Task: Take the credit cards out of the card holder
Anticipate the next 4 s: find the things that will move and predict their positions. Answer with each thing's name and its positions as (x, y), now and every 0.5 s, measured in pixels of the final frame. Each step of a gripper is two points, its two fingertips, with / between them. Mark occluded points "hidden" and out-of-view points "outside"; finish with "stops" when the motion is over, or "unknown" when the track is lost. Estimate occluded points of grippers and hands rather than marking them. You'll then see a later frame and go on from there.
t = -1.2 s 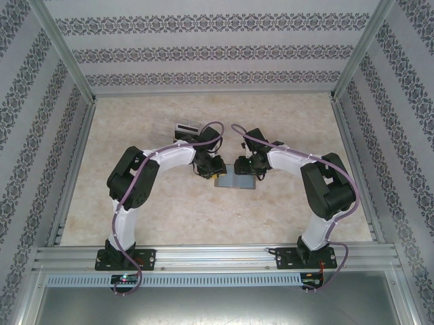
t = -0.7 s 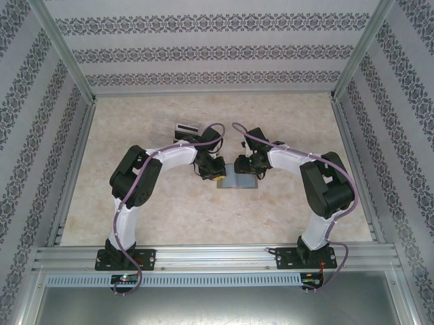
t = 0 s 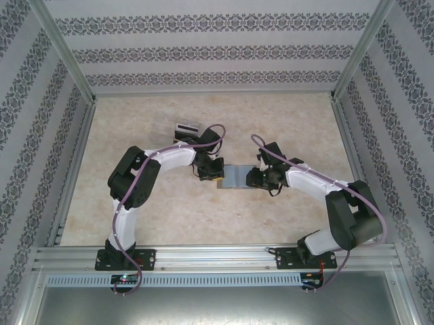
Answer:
robot's left gripper: (222, 178)/(223, 178) (223, 178)/(223, 178) (223, 178)/(223, 178) (217, 173)/(229, 170) (142, 144)/(166, 136) (107, 162)/(131, 152) (120, 158)/(143, 154) (126, 154)/(149, 152) (128, 151)/(150, 150)
robot's right gripper: (247, 183)/(255, 184) (246, 180)/(254, 182) (242, 180)/(245, 180) (239, 168)/(250, 170) (273, 138)/(298, 142) (295, 149)/(320, 155) (284, 146)/(308, 148) (279, 148)/(302, 147) (280, 146)/(303, 146)

